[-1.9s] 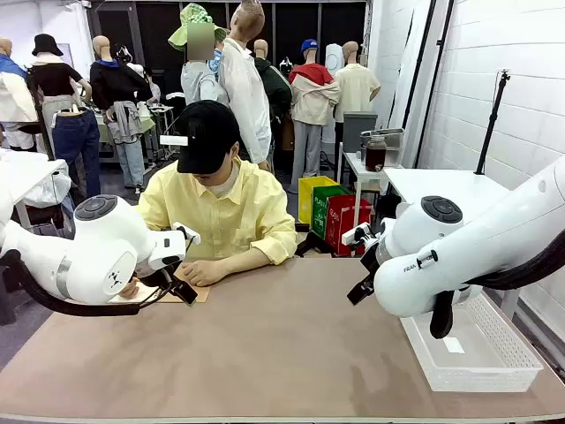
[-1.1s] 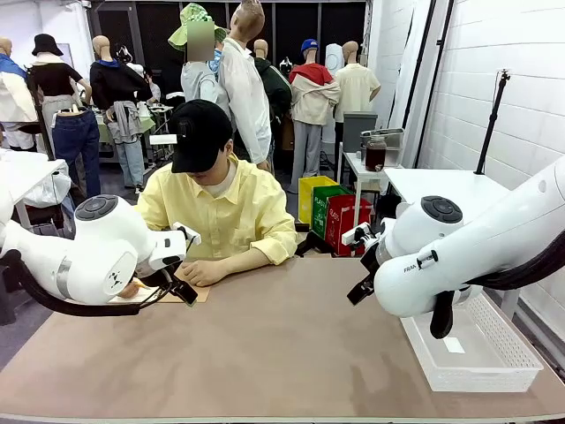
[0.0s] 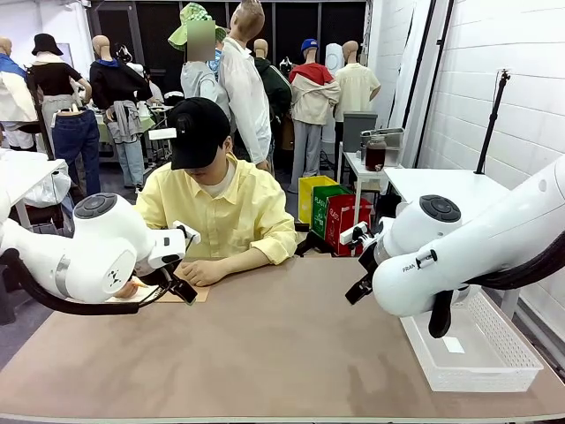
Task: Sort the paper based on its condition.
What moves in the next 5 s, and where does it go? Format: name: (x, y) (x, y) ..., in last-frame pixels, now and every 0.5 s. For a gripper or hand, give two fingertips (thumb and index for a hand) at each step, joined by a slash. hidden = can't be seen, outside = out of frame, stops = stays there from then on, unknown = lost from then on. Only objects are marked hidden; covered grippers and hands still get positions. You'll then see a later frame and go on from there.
orange pencil: (122, 276) (104, 273) (112, 269) (119, 269) (125, 270) (129, 270) (129, 270) (130, 270) (124, 270) stops
hand on the left: (139, 282)/(137, 288) (129, 273)/(134, 284) (130, 273)/(134, 283) (136, 277)/(139, 286) (142, 282)/(143, 290) stops
hand on the right: (181, 265)/(183, 274) (181, 265)/(183, 274) (181, 265)/(184, 273) (177, 264)/(171, 278) (172, 263)/(159, 283) (170, 263)/(154, 285) stops
robot's left gripper: (194, 303)/(169, 287) (184, 282)/(159, 267) (176, 262)/(150, 247) (171, 241)/(144, 226) (168, 242)/(142, 226) stops
robot's right gripper: (375, 285)/(350, 302) (368, 262)/(343, 278) (371, 235)/(346, 252) (372, 223)/(348, 239) (370, 216)/(347, 232) (360, 215)/(340, 229) stops

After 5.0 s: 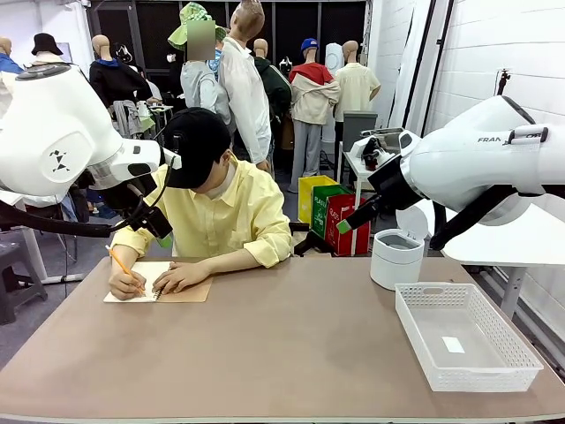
orange pencil: (125, 270) (122, 269) (121, 269) (121, 270) (121, 270) (120, 269) (119, 269) (116, 269) (115, 269) stops
hand on the left: (142, 284)/(139, 291) (138, 284)/(134, 291) (137, 284)/(134, 291) (137, 285)/(135, 292) (136, 285)/(134, 292) (135, 285)/(132, 292) (134, 284)/(131, 291) (133, 284)/(130, 291) (131, 284)/(128, 291) (129, 284)/(125, 292) (126, 285)/(122, 292)

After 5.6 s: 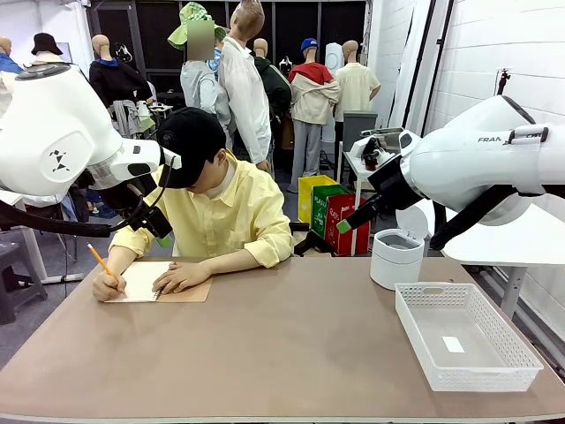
orange pencil: (107, 269) (106, 269) (105, 269) (103, 269) (102, 268) (100, 267) (99, 266) (128, 262) (168, 261) (227, 284) (228, 287)
hand on the left: (123, 285)/(117, 292) (122, 285)/(117, 292) (120, 285)/(115, 292) (117, 286)/(111, 293) (114, 286)/(107, 292) (110, 286)/(103, 292) (108, 286)/(99, 292) (117, 262)/(115, 269) (152, 261)/(146, 268) (152, 283)/(145, 296) (155, 281)/(151, 292)
hand on the right: (170, 263)/(154, 285) (170, 263)/(154, 285) (170, 263)/(154, 285) (170, 263)/(154, 285) (170, 263)/(154, 285) (170, 263)/(154, 285) (170, 263)/(154, 285) (171, 261)/(158, 277) (179, 258)/(184, 263) (220, 270)/(228, 276) (205, 267)/(218, 274)

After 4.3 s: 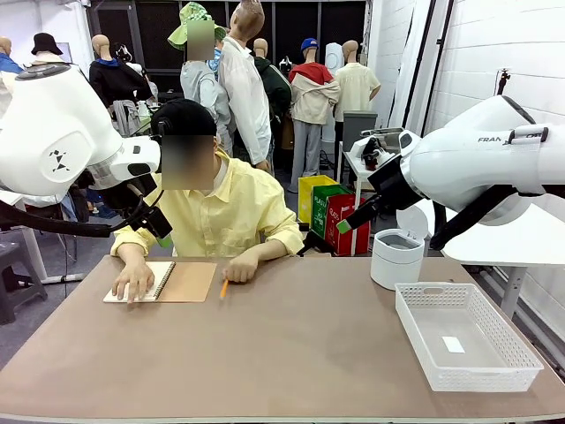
white notebook paper sheet: (137, 282) (140, 280) (143, 277) (152, 270) (170, 254) (196, 234) (192, 237) (189, 240) (190, 240) (196, 239) (196, 233)
hand on the left: (151, 284)/(142, 299) (153, 282)/(149, 293) (159, 280)/(149, 294) (174, 270)/(162, 285) (201, 248)/(195, 260) (220, 220)/(217, 231) (201, 225)/(197, 233) (187, 229)/(181, 236) (191, 232)/(186, 242) (191, 232)/(192, 252) (193, 228)/(199, 245)
hand on the right: (224, 272)/(229, 279) (212, 267)/(227, 272) (189, 271)/(191, 283) (174, 276)/(164, 294) (175, 276)/(164, 295) (176, 277)/(164, 295) (188, 260)/(184, 270) (199, 245)/(200, 251) (205, 243)/(199, 248) (204, 235)/(201, 240) (201, 229)/(202, 236)

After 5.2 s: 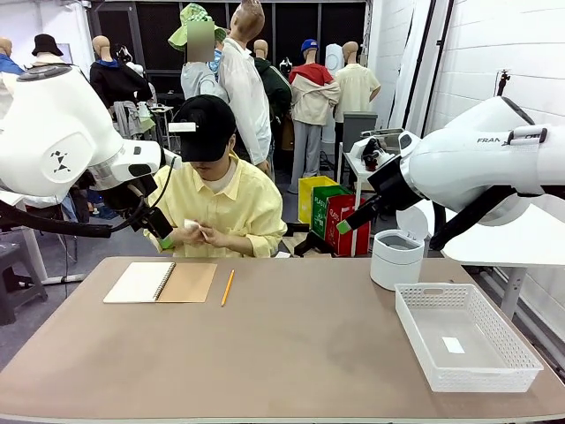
white notebook paper sheet: (195, 229) (199, 224) (201, 226) (195, 222) hidden hidden hidden hidden hidden (252, 343) (243, 346)
hand on the left: (195, 226)/(202, 238) (192, 221)/(199, 232) (193, 217)/(202, 223) (192, 215)/(202, 218) (183, 202)/(190, 217) (185, 203)/(197, 218) (186, 206)/(198, 222) (171, 215)/(178, 232) (171, 228)/(172, 242) (172, 240)/(165, 252) (172, 243)/(164, 254)
hand on the right: (200, 227)/(202, 235) (196, 214)/(183, 223) (199, 223)/(192, 229) (210, 206)/(185, 221) (192, 215)/(173, 224) (194, 213)/(180, 221) (204, 214)/(195, 224) (206, 224)/(209, 238) (213, 247)/(224, 259) (220, 269)/(240, 280) (220, 274)/(238, 282)

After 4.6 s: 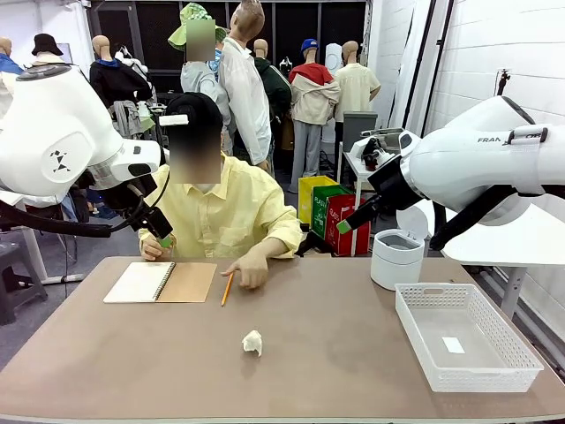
white notebook paper sheet: (252, 343) (240, 347) (228, 351) stops
orange pencil: (228, 287) (224, 287) (221, 286) (220, 280) (172, 244) (143, 247) (129, 258) (131, 270) stops
hand on the left: (172, 243)/(164, 254) (172, 243)/(164, 254) (171, 244)/(163, 254) (174, 249)/(169, 259) (160, 243)/(157, 252) (145, 250)/(142, 259) (142, 267)/(140, 276) (145, 283)/(143, 290) stops
hand on the right: (222, 274)/(243, 284) (219, 274)/(237, 281) (217, 275)/(230, 277) (221, 264)/(226, 273) (178, 235)/(181, 241) (169, 250)/(165, 261) (165, 260)/(157, 276) (165, 264)/(153, 285) stops
robot's right gripper: (359, 215)/(340, 229) (357, 217)/(337, 231) (325, 229)/(307, 247) (296, 248)/(280, 268) (298, 246)/(282, 267) (280, 262)/(265, 284) (251, 288)/(240, 313) (248, 294)/(238, 319) (248, 298)/(238, 323) (234, 316)/(229, 342) (229, 325)/(225, 349)

